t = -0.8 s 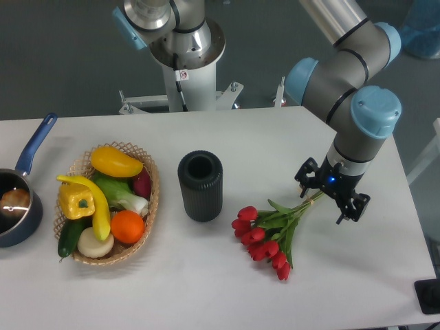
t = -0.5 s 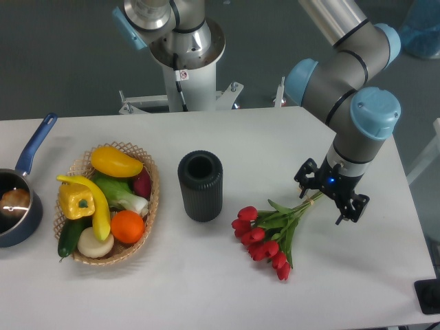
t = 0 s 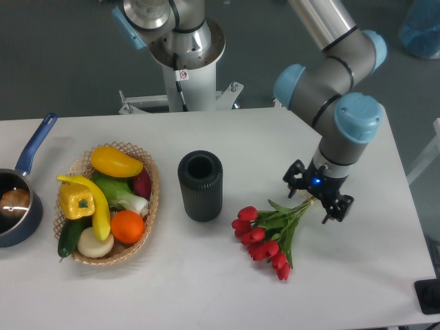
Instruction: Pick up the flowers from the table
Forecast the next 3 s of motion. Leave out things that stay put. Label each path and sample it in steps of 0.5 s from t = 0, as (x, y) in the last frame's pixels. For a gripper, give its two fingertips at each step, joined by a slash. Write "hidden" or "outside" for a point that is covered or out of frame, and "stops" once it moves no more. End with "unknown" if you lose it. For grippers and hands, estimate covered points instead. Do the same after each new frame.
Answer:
red tulip bouquet: (278, 227) (278, 227) (278, 227) (282, 227) (289, 228) (298, 229) (310, 234)
gripper: (328, 221)/(296, 197) (304, 216)/(275, 192) (305, 226)/(277, 202) (299, 233)/(274, 210) (290, 224)/(287, 221) (304, 225)/(304, 225) (327, 231)/(327, 231)

